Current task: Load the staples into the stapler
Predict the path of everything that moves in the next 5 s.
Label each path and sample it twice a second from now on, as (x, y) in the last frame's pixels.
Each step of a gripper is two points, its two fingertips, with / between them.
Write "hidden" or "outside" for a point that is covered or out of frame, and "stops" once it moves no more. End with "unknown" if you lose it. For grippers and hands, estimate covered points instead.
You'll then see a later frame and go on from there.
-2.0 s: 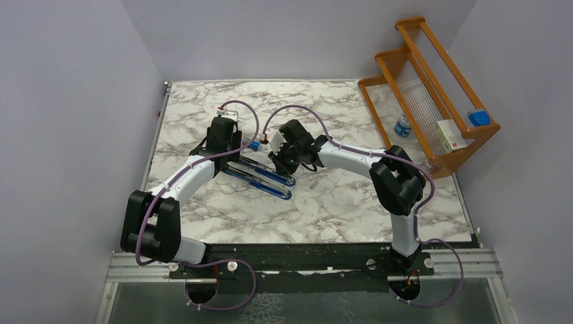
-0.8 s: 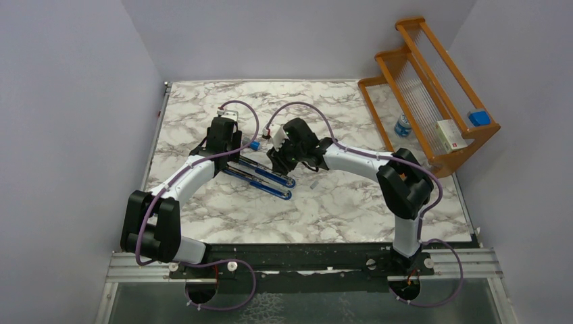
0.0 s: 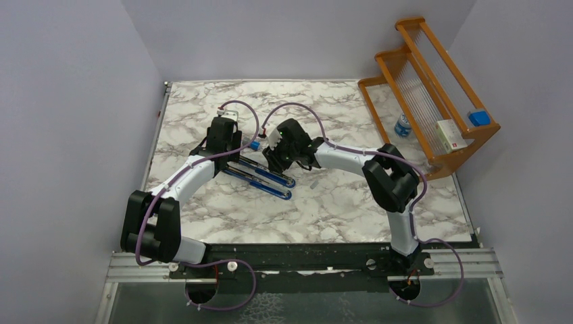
robot's right gripper: (269, 169)/(274, 162) (273, 171)/(278, 165) (275, 171)/(280, 165) (284, 168)/(289, 164) (284, 169)/(288, 166) (284, 172)/(288, 169) (284, 173)/(288, 171) (284, 174)/(288, 172) (285, 174)/(287, 173) (284, 167)/(286, 166) (273, 178)/(274, 176)

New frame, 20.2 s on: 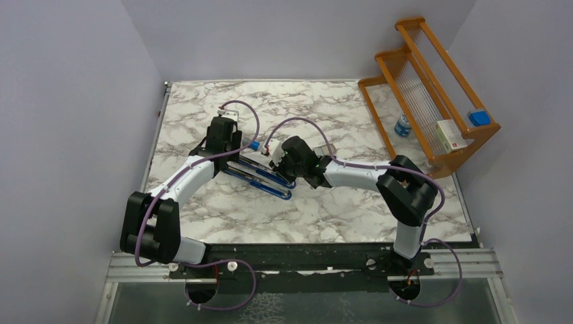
robot's left gripper: (217, 149)/(233, 151) (217, 149)/(233, 151) (217, 149)/(233, 151) (217, 149)/(233, 151) (217, 149)/(233, 151) (217, 149)/(233, 151) (217, 149)/(233, 151) (217, 149)/(233, 151) (218, 148)/(233, 150) (217, 139)/(234, 141) (223, 138)/(240, 140)
robot's right gripper: (278, 173)/(280, 171) (279, 174)/(280, 171) (278, 175)/(281, 170) (277, 171)/(281, 165) (273, 168)/(278, 163) (272, 171)/(277, 165) (277, 173)/(281, 168) (284, 177)/(289, 171) (292, 175)/(298, 169) (312, 178)/(325, 176) (314, 184)/(326, 185)

